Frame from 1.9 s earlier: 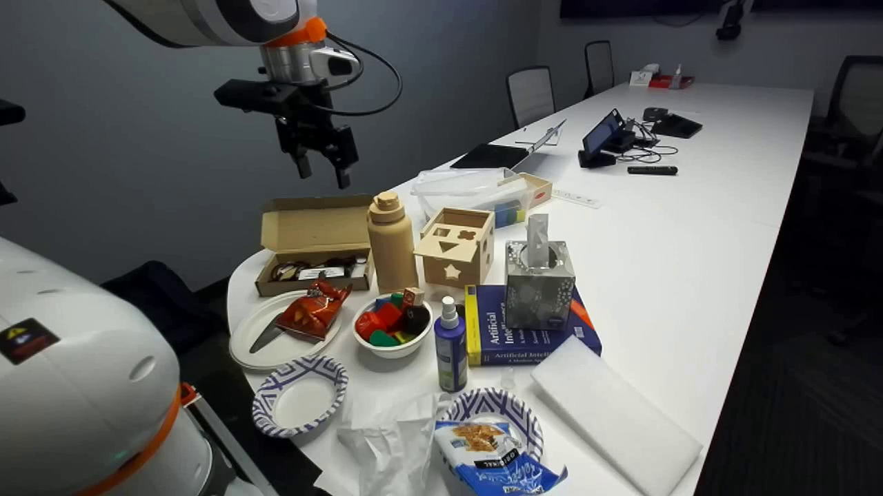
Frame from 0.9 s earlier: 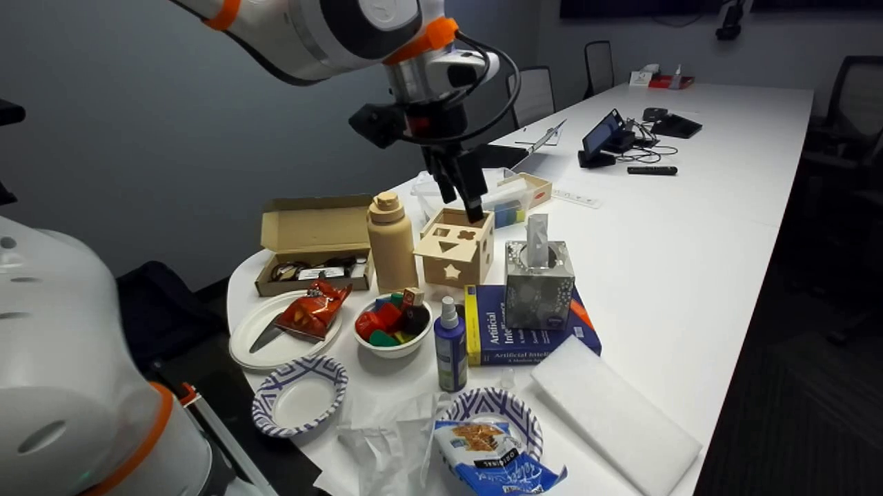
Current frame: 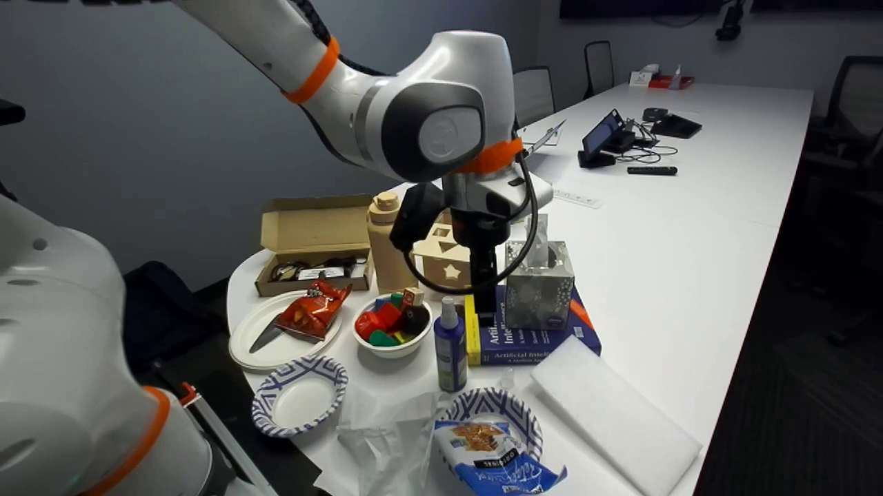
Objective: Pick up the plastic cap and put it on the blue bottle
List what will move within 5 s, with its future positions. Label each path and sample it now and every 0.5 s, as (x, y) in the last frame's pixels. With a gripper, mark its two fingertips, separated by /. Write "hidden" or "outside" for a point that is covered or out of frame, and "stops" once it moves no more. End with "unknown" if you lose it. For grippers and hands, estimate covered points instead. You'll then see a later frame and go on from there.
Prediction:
clear plastic cap: (508, 383) (508, 383) (508, 383) (508, 383) (508, 383) (508, 383) (508, 383) (508, 383) (512, 386) (517, 371) (516, 335)
gripper: (488, 324)/(484, 287) (488, 344)/(491, 303) (487, 363)/(494, 321) (493, 377)/(502, 334) (499, 382)/(506, 346) (505, 386)/(511, 357) (511, 383)/(516, 357) (514, 383)/(517, 371) (517, 398)/(520, 386) (522, 382)/(524, 371) (526, 342)/(526, 331)

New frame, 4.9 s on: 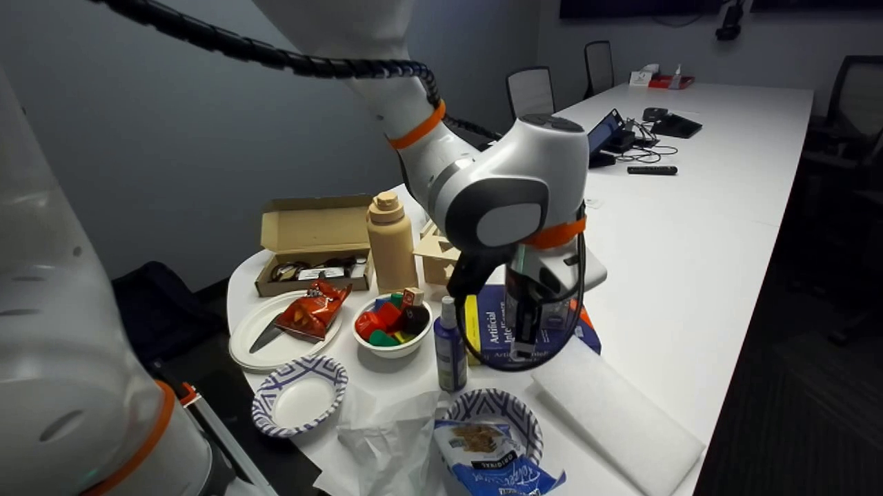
clear plastic cap: (521, 354) (498, 286) (450, 260) (439, 275) (441, 286) (448, 291) (449, 295) (449, 299) (450, 302) stops
gripper: (523, 356)/(525, 344) (505, 288)/(505, 279) (457, 263)/(459, 255) (437, 282)/(441, 273) (444, 289)/(448, 279) (453, 292)/(456, 282) (451, 299)/(454, 289) (452, 300)/(456, 290) (452, 305)/(455, 294) (453, 311)/(457, 300) (451, 318)/(460, 293)

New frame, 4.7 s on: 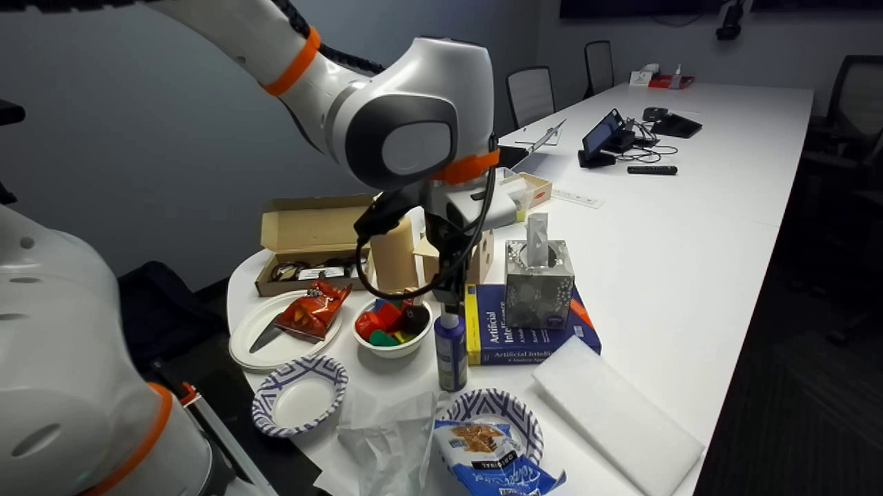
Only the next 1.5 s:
gripper: (453, 312)/(457, 301) (451, 318)/(462, 287) (451, 297)/(462, 259) (446, 273)/(456, 237)

